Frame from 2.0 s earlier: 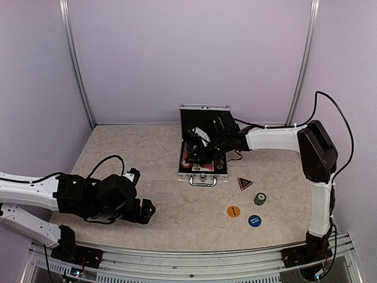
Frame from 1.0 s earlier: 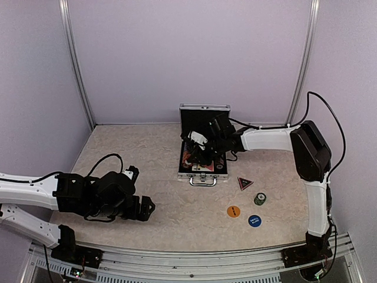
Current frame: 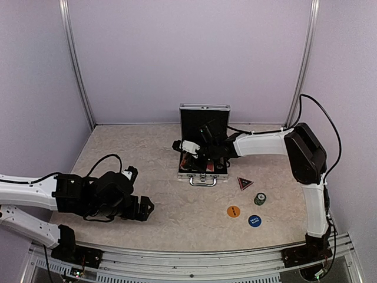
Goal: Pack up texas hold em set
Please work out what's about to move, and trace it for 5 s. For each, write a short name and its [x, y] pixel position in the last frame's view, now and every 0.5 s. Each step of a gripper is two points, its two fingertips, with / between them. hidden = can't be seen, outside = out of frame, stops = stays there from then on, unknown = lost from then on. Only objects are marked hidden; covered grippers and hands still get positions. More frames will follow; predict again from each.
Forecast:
robot's left gripper: [129, 202]/[153, 207] [129, 202]/[153, 207] [129, 202]/[153, 206] [129, 202]/[153, 206] [128, 202]/[151, 207] [128, 203]/[152, 207] [128, 200]/[151, 204] [127, 200]/[150, 202] [117, 199]/[140, 197] [115, 206]/[138, 203] [115, 211]/[137, 207]
robot's right gripper: [183, 166]/[185, 161] [185, 168]/[187, 163] [183, 169]/[185, 163] [184, 168]/[187, 159] [185, 167]/[187, 158] [185, 166]/[189, 155] [185, 163]/[190, 150] [185, 164]/[192, 149] [192, 158]/[208, 143] [190, 157]/[209, 146] [189, 172]/[207, 161]

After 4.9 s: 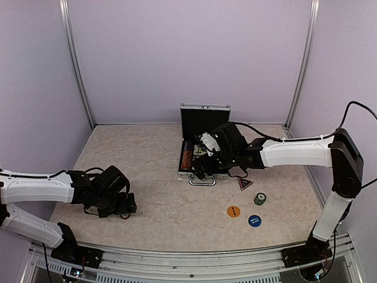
robot's left gripper: [114, 211]/[136, 207] [118, 214]/[140, 211] [119, 211]/[138, 209] [119, 212]/[137, 210] [119, 215]/[135, 213] [120, 215]/[134, 213] [122, 215]/[132, 213] [122, 216]/[131, 215] [126, 211]/[136, 210] [134, 205]/[145, 205] [146, 202]/[156, 203]
robot's right gripper: [189, 169]/[207, 158] [197, 179]/[215, 168] [197, 179]/[215, 167] [197, 179]/[216, 168] [197, 180]/[215, 169] [199, 179]/[217, 167] [199, 179]/[217, 167] [197, 181]/[214, 170] [188, 181]/[205, 171] [182, 178]/[196, 173] [179, 182]/[189, 183]

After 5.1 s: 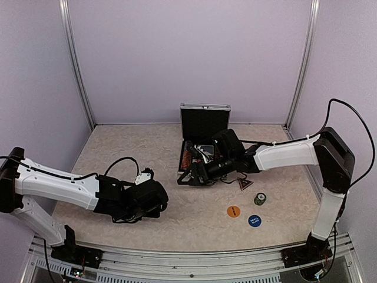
robot's left gripper: [149, 202]/[159, 203] [157, 204]/[168, 206] [163, 205]/[174, 206] [164, 205]/[175, 207] [164, 205]/[175, 207] [165, 205]/[175, 207] [165, 206]/[176, 207] [165, 206]/[176, 207] [164, 205]/[176, 207] [156, 205]/[179, 208] [138, 201]/[163, 201]
robot's right gripper: [178, 182]/[188, 184] [175, 185]/[184, 188] [170, 193]/[178, 196] [167, 198]/[173, 201] [165, 200]/[170, 203] [165, 203]/[168, 205] [165, 203]/[166, 204] [166, 204]/[166, 204] [166, 204]/[166, 204] [167, 202]/[167, 202] [177, 182]/[177, 182]

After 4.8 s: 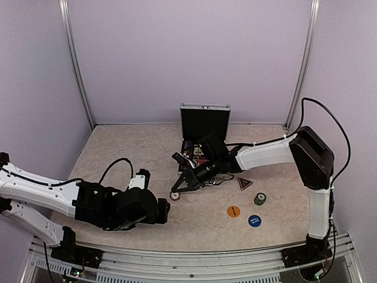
red poker chip: [175, 195] [184, 172] [183, 168] [182, 164] [182, 166] [184, 167] stops
robot's left gripper: [143, 204]/[169, 206] [133, 202]/[158, 200] [133, 205]/[157, 203] [134, 206]/[158, 203] [135, 206]/[159, 204] [135, 206]/[159, 203] [135, 206]/[159, 203] [135, 207]/[158, 204] stops
robot's right gripper: [173, 190]/[173, 190] [182, 167]/[182, 167] [181, 156]/[181, 156] [180, 161]/[180, 161] [179, 164]/[179, 164] [181, 167]/[181, 167] [181, 167]/[181, 167] [180, 165]/[180, 165] [180, 163]/[180, 163] [180, 165]/[180, 165] [182, 168]/[182, 166]

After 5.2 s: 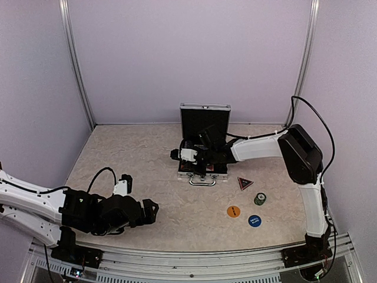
robot's left gripper: [134, 209]/[157, 206] [134, 210]/[157, 207] [138, 209]/[161, 208] [152, 205]/[177, 205] [151, 191]/[175, 191] [157, 191]/[181, 194] [156, 192]/[179, 195] stops
robot's right gripper: [182, 168]/[183, 164] [183, 166]/[185, 154] [198, 147]/[212, 129] [227, 155]/[246, 152] [242, 170]/[263, 172] [247, 190]/[268, 191] [249, 195]/[267, 196] [252, 198]/[268, 199] [254, 197]/[269, 198] [252, 199]/[266, 199] [251, 200]/[265, 200]

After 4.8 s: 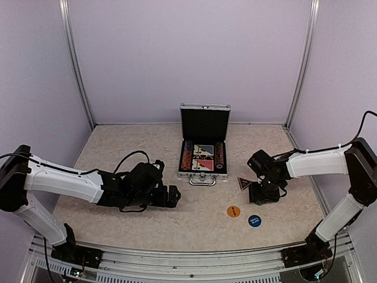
robot's left gripper: [157, 193]/[180, 195] [156, 194]/[179, 196] [156, 194]/[179, 196] [156, 194]/[179, 196] [156, 194]/[179, 196] [159, 194]/[180, 194] [173, 195]/[192, 191] [189, 200]/[204, 192] [200, 200]/[213, 190] [208, 202]/[219, 190] [214, 204]/[222, 194]
robot's right gripper: [250, 200]/[265, 201] [252, 200]/[264, 200] [252, 200]/[263, 200] [253, 200]/[262, 200] [253, 198]/[261, 198] [246, 192]/[254, 191] [233, 195]/[241, 191] [222, 202]/[229, 197] [215, 208]/[222, 202] stops

